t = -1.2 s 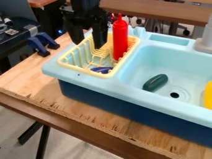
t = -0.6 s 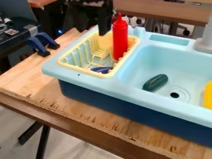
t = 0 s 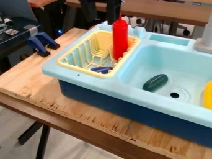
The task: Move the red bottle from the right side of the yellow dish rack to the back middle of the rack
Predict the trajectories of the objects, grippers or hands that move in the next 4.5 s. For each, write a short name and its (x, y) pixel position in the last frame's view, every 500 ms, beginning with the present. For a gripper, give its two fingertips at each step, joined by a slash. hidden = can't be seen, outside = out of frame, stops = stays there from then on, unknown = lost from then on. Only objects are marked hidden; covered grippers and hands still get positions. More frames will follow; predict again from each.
red squeeze bottle: (120, 39) (120, 39) (120, 39) (117, 35) (113, 31) (110, 27) (103, 26) (96, 25) (97, 31) (99, 35)
black robot gripper: (91, 22)/(111, 25) (99, 18)/(119, 20) (106, 19)/(126, 21) (105, 15)/(120, 17) (104, 12)/(114, 12) (104, 8)/(108, 8) (97, 8)/(101, 7) (89, 8)/(93, 8) (91, 15)/(95, 14) (96, 19)/(100, 18)

